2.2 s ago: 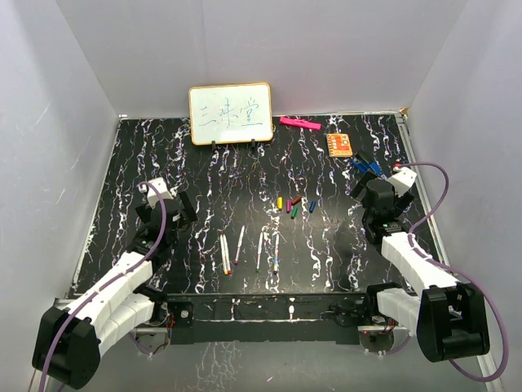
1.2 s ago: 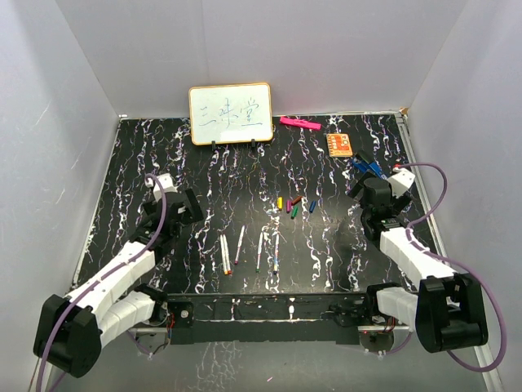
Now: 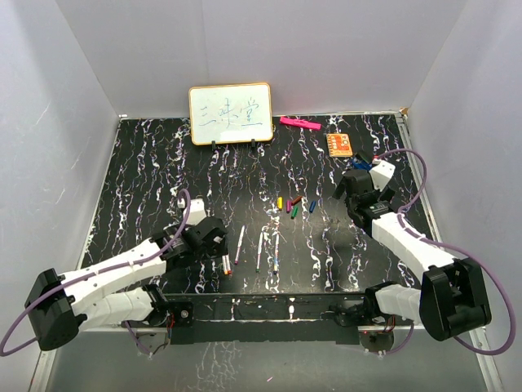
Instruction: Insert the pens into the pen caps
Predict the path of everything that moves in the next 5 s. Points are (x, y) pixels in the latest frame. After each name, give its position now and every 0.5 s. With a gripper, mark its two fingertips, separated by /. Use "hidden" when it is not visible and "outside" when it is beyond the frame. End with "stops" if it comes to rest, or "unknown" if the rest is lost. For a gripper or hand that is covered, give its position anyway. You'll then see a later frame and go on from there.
white pen with yellow end: (223, 255) (223, 255) (213, 257) (211, 257) (214, 256) (211, 254) stops
robot's left gripper: (191, 250)/(221, 245) (199, 255)/(222, 252) (201, 258)/(223, 257) (202, 259)/(222, 258) (204, 261)/(216, 260) (201, 254)/(212, 253) (207, 250)/(217, 250) (206, 253)/(214, 253) (205, 258)/(213, 257) (208, 257)/(213, 257) (210, 257)/(211, 257)

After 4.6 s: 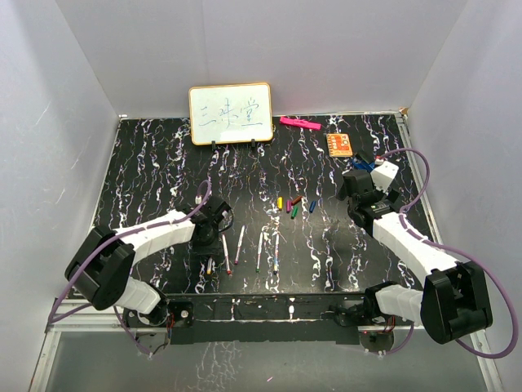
white pen with yellow end: (212, 254) (210, 250) (208, 247) (217, 235) (226, 232) (231, 235) (233, 237) stops
robot's left gripper: (208, 257)/(212, 257) (210, 257)/(211, 257) (205, 251)/(207, 251) (211, 237)/(213, 237) (225, 232)/(226, 232) (231, 237)/(232, 238) (233, 239)/(235, 240) stops
robot's right gripper: (351, 192)/(378, 206) (349, 192)/(376, 206) (339, 190)/(357, 197) (310, 189)/(315, 190) (280, 190)/(295, 190) (273, 194)/(284, 193) (275, 197)/(283, 197) (276, 199)/(282, 199) (276, 201)/(281, 201) stops

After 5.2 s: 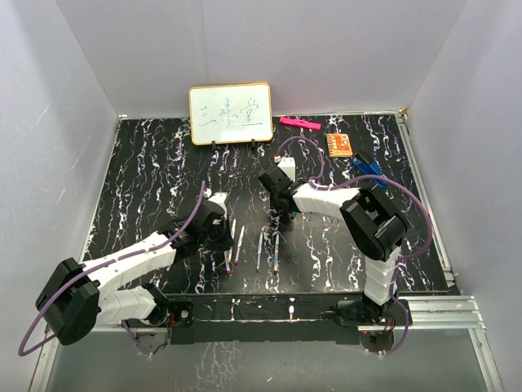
white pen with yellow end: (232, 240) (232, 240) (234, 238) (254, 235) (275, 230) (283, 229) (282, 226) stops
yellow pen cap: hidden hidden hidden (275, 182) (282, 190) (284, 186) (283, 190) stops
robot's left gripper: (231, 242)/(233, 243) (231, 243)/(232, 243) (233, 241)/(234, 241) (254, 237)/(255, 238) (279, 229)/(280, 230) (284, 232)/(285, 233) (284, 228)/(285, 229) stops
robot's right gripper: (278, 204)/(286, 204) (278, 206)/(282, 206) (277, 207)/(279, 207) (275, 177)/(277, 177) (285, 186)/(286, 186) (284, 184)/(285, 183) (283, 188)/(284, 188) stops

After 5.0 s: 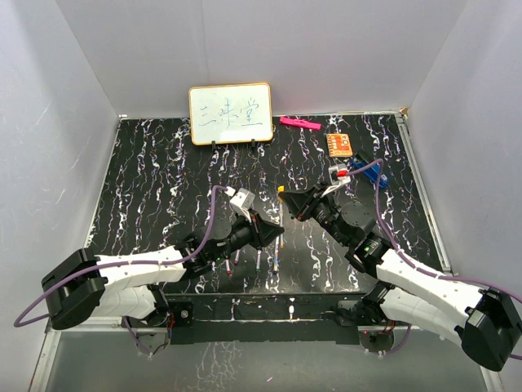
white pen with yellow end: (281, 224) (281, 224) (281, 224) (281, 223) (278, 221) (274, 218) (270, 214) (265, 212) (260, 211) (253, 201) (239, 195)
yellow pen cap: (281, 194) (281, 194) (280, 195) (279, 196) (276, 196) (273, 194) (270, 191) (266, 191) (262, 191) (251, 181) (236, 175)
robot's left gripper: (282, 227)/(283, 227) (282, 227)/(283, 227) (282, 227)/(283, 227) (282, 227)/(283, 227) (279, 225)/(280, 225) (276, 219)/(277, 220) (271, 214)/(273, 215) (266, 210)/(267, 211) (261, 211)/(263, 211) (259, 208)/(261, 208) (241, 202)/(242, 202)
robot's right gripper: (281, 191)/(282, 191) (281, 192)/(282, 191) (280, 193)/(282, 192) (279, 194)/(280, 194) (276, 196)/(278, 196) (273, 193)/(275, 193) (271, 192)/(272, 192) (267, 191)/(268, 191) (262, 195)/(264, 195) (261, 190)/(265, 189) (272, 181)/(301, 180)

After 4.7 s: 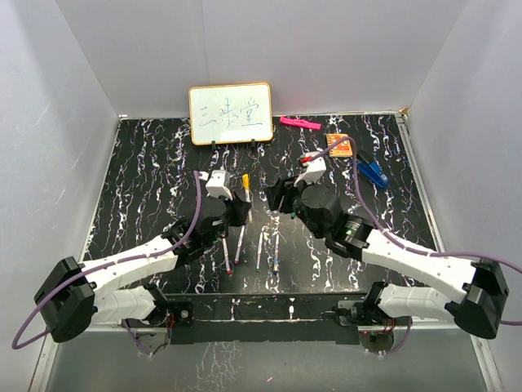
white pen with yellow end: (248, 202) (234, 192) (223, 185) (219, 190) (217, 190) stops
yellow pen cap: (245, 181) (232, 172) (221, 166) (220, 171) hidden hidden hidden hidden (214, 176) stops
robot's left gripper: (249, 203)/(250, 203) (231, 197)/(233, 197) (221, 186)/(223, 185) (219, 192)/(221, 191) (215, 193)/(216, 193) (211, 191)/(218, 190) (200, 191)/(208, 189) (213, 234)/(223, 234) (219, 250)/(229, 250) (218, 254)/(229, 254) (217, 255)/(229, 255)
robot's right gripper: (266, 187)/(280, 184) (278, 184)/(310, 184) (307, 177)/(335, 185) (305, 185)/(333, 192) (306, 185)/(333, 192) (306, 187)/(333, 194) (306, 185)/(334, 193) (309, 189)/(337, 198) (313, 199)/(341, 206) stops

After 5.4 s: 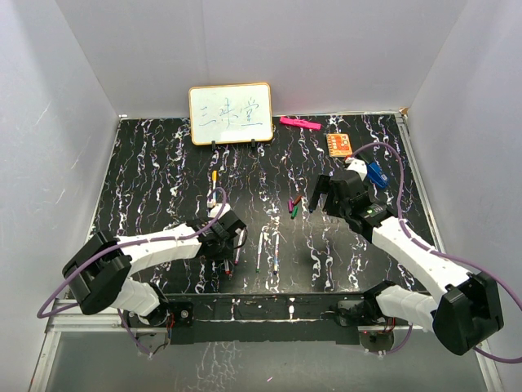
white pen with red end: (225, 254) (226, 254) (226, 254) (225, 254) (225, 254) (225, 254) (225, 254) (225, 254) (224, 252) (230, 221) (242, 217)
red pen cap: (296, 200) (296, 200) (296, 200) (296, 200) (296, 200) (296, 200) (296, 200) (294, 200) (291, 194) hidden (293, 176)
robot's left gripper: (219, 256)/(228, 256) (224, 257)/(226, 257) (225, 255)/(226, 255) (224, 255)/(226, 255) (224, 255)/(226, 256) (224, 255)/(226, 256) (225, 255)/(226, 255) (225, 255)/(226, 255) (223, 252)/(225, 253) (229, 220)/(231, 220) (254, 215)/(255, 216)
robot's right gripper: (312, 199)/(340, 206) (311, 196)/(339, 202) (311, 190)/(326, 195) (302, 192)/(317, 196) (295, 193)/(308, 196) (295, 196)/(305, 199) (295, 198)/(304, 200) (294, 199)/(295, 200) (293, 190)/(295, 191) (294, 171)/(296, 171) (288, 166)/(290, 165)

